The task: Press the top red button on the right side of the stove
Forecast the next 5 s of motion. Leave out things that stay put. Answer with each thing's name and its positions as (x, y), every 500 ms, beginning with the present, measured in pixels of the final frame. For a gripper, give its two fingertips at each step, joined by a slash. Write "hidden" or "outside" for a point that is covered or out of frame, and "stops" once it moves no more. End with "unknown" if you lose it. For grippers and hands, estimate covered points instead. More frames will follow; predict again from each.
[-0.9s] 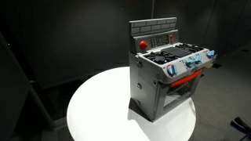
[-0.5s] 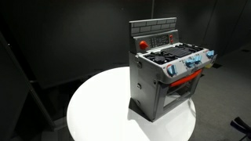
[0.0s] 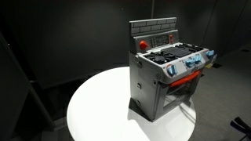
black robot gripper: outside (227, 16)/(239, 17) (216, 19)/(228, 19) (214, 20)/(227, 21) (199, 26)/(213, 26) (188, 29)/(202, 30) (180, 33)/(194, 34) (176, 36)/(190, 37) (173, 37)/(187, 37) stops

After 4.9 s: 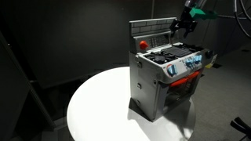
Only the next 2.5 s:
black robot gripper: (171, 37)/(184, 38) (179, 38)/(192, 38) (196, 38)/(208, 36) (216, 38)/(227, 34) (232, 38)/(242, 34) (236, 38)/(246, 34)

